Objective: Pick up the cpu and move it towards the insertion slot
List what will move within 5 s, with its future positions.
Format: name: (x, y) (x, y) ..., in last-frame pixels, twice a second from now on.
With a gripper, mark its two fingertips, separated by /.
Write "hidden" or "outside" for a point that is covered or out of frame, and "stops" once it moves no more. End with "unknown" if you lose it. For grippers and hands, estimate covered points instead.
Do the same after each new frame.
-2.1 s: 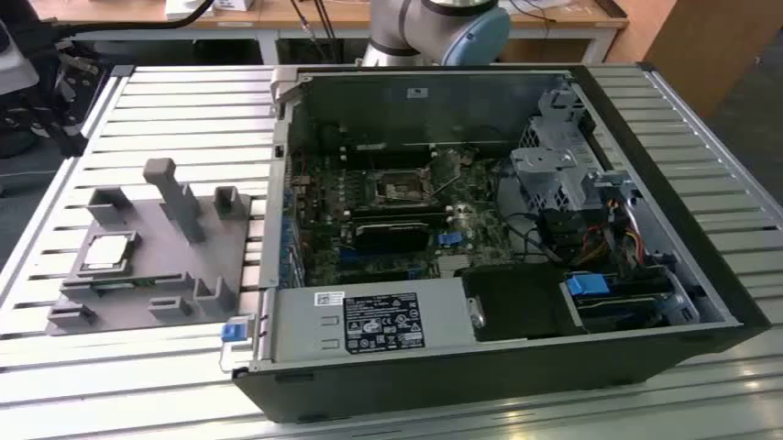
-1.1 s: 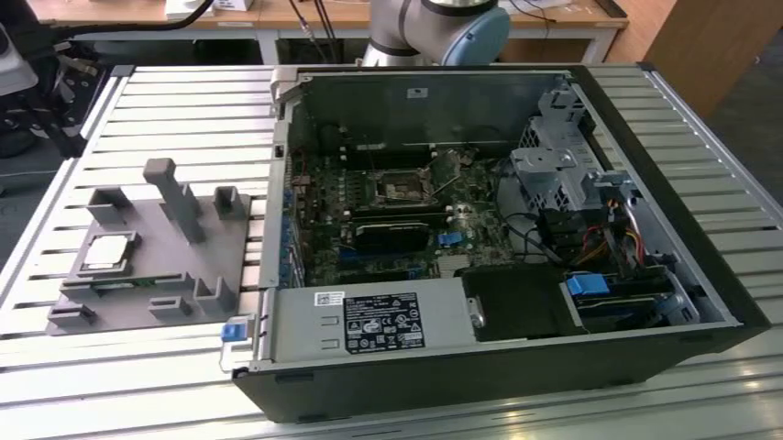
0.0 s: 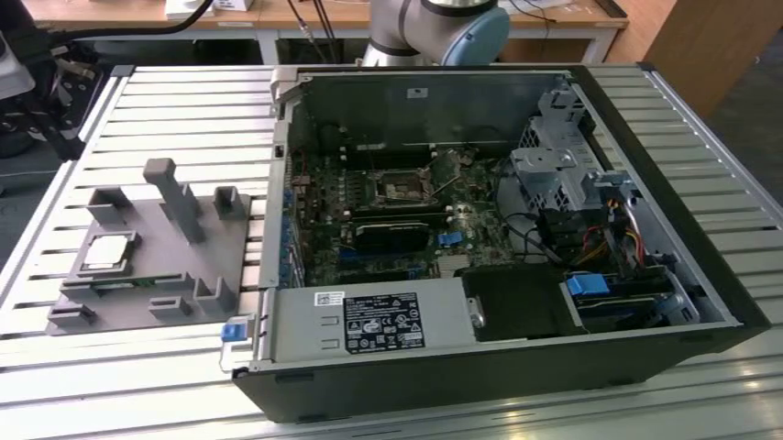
gripper: (72, 152)/(72, 152) (73, 153)/(73, 153) (74, 155)/(73, 155) (75, 156)/(74, 156) (76, 158)/(75, 158) (75, 159)/(74, 159) (72, 160)/(71, 160) (70, 161)/(69, 161) (70, 164)/(69, 164) (70, 167)/(70, 167) (70, 170)/(70, 170)

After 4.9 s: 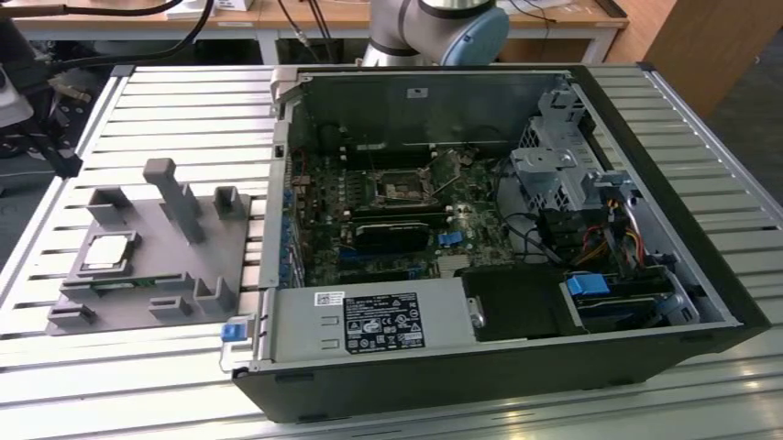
gripper: (71, 170)/(70, 170) (69, 172)/(68, 172) (66, 173)/(65, 173) (63, 174)/(62, 174) (61, 175)/(60, 175) (66, 177)/(56, 177) (79, 178)/(44, 180) (87, 180)/(38, 183) (90, 184)/(40, 187) (93, 186)/(37, 190) (93, 189)/(38, 193)

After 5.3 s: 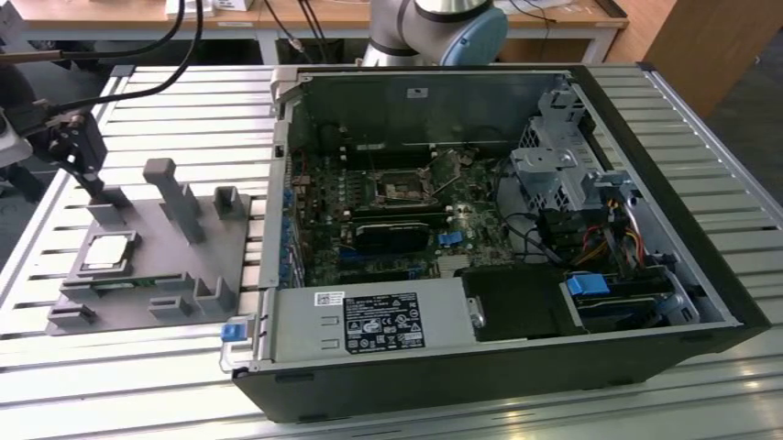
gripper: (94, 191)/(39, 195) (96, 194)/(41, 198) (97, 197)/(44, 201) (99, 200)/(46, 203) (101, 202)/(48, 206) (102, 204)/(50, 208) (104, 206)/(51, 210) (105, 209)/(53, 212) (107, 210)/(55, 214) stops

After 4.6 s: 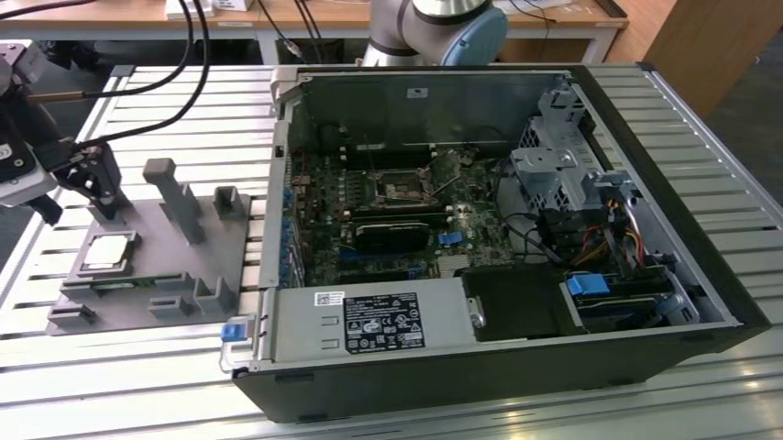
gripper: (109, 213)/(58, 217) (110, 214)/(59, 218) (110, 216)/(59, 220) (110, 220)/(60, 224) (112, 223)/(62, 227) (114, 226)/(64, 230) (115, 228)/(66, 232) (117, 229)/(67, 233) stops

